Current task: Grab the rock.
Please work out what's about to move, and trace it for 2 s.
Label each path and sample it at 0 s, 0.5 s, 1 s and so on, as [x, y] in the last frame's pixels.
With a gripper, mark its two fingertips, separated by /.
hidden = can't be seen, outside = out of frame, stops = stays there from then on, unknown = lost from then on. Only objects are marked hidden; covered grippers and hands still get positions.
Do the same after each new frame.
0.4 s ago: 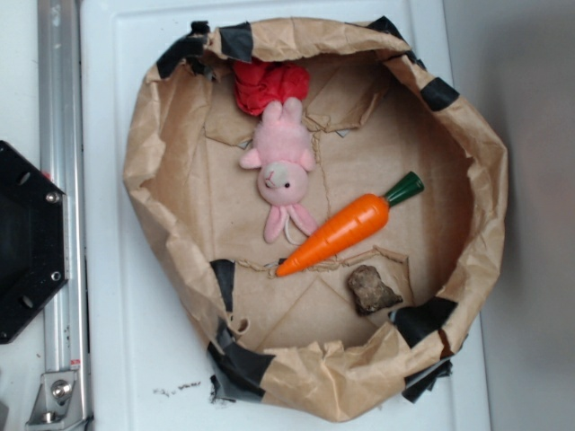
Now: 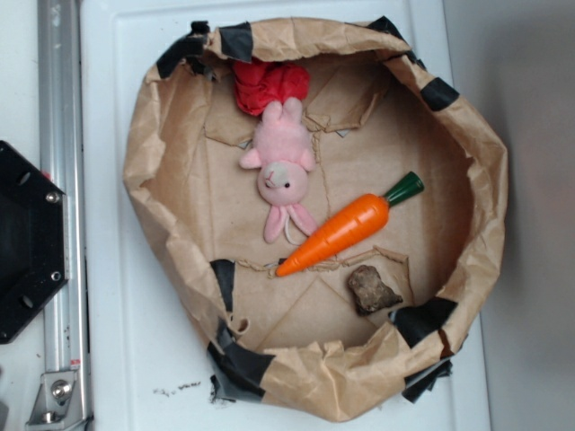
robot's right gripper: outside [213, 148]/[185, 282] [362, 146]/[334, 251] [403, 251]/[362, 329] [382, 298]/[339, 363]

